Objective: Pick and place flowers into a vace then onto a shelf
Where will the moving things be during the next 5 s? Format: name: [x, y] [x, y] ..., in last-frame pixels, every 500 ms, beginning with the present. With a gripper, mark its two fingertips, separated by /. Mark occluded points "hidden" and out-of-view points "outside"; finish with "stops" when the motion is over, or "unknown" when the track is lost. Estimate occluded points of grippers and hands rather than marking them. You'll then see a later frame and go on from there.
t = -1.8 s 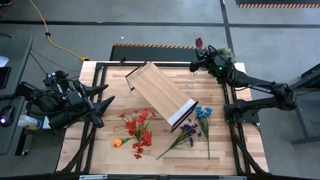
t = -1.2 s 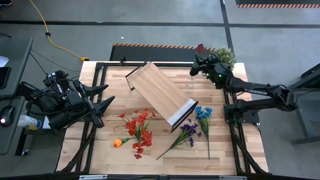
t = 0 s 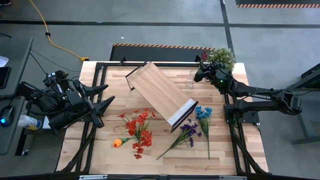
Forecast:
dark red tulip: [200, 65] [200, 65] [201, 65] [201, 66] [201, 66] [201, 66] [194, 61] [191, 60] [193, 59] stops
robot's right gripper: [199, 63]/[200, 63] [198, 64]/[199, 63] [196, 65]/[200, 63] [195, 66]/[200, 64] [196, 66]/[200, 63] [199, 65]/[205, 61] [200, 66]/[207, 62] [198, 69]/[204, 64] [201, 80]/[203, 73] [215, 93]/[211, 84] [225, 100]/[218, 89]

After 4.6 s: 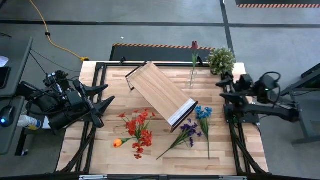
robot's right gripper: [220, 94]/[215, 85] [221, 102]/[214, 92] [208, 106]/[205, 96] [210, 119]/[208, 110] [212, 127]/[213, 120] [214, 132]/[218, 125] [215, 137]/[219, 129] [214, 141]/[218, 133] [214, 142]/[218, 135] [214, 137]/[219, 130] [210, 135]/[216, 129]

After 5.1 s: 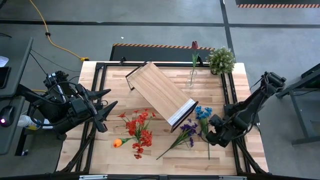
blue flower bunch: [205, 125] [205, 125] [205, 125] [205, 125] [205, 125] [205, 125] [205, 125] [205, 125] [206, 124] [209, 119] [212, 110]
robot's right gripper: [209, 135]/[215, 129] [206, 136]/[212, 131] [204, 132]/[210, 128] [204, 133]/[209, 129] [203, 137]/[208, 133] [205, 138]/[209, 135] [208, 137]/[209, 136] [209, 136]/[210, 136] [210, 135]/[210, 135] [213, 130]/[214, 130] [216, 126]/[216, 126]

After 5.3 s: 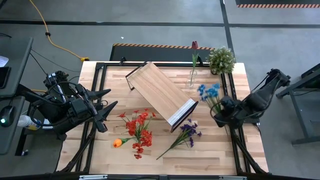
blue flower bunch: [214, 101] [215, 71] [235, 48] [231, 46] [221, 47] [234, 40] [249, 33] [265, 29] [275, 30] [280, 35] [277, 40]
robot's right gripper: [219, 115]/[219, 115] [213, 89]/[213, 89] [223, 60]/[223, 60] [225, 57]/[225, 57] [217, 54]/[217, 54] [226, 50]/[226, 49] [235, 46]/[235, 46] [247, 43]/[247, 43] [258, 42]/[258, 42] [265, 42]/[266, 41] [254, 53]/[254, 53]

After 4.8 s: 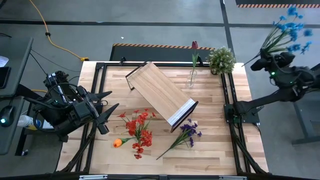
blue flower bunch: [283, 37] [267, 44] [250, 52] [236, 55] [226, 52] [220, 50] [214, 52] stops
robot's right gripper: [260, 49]/[260, 49] [243, 58]/[243, 58] [228, 64]/[228, 64] [219, 64]/[219, 64] [212, 59]/[212, 59] [207, 57]/[207, 57] [201, 60]/[201, 60] stops

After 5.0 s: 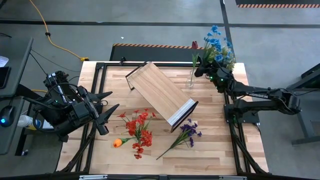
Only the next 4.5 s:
blue flower bunch: [212, 51] [208, 53] [203, 56] [201, 58] [201, 62] stops
robot's right gripper: [203, 58]/[203, 58] [197, 61]/[197, 61] [195, 62]/[197, 61] [193, 65]/[194, 64] [196, 69]/[198, 68] [195, 73]/[199, 71] [193, 79]/[198, 76] [199, 82]/[203, 79] [201, 93]/[202, 89] [207, 95]/[204, 91]

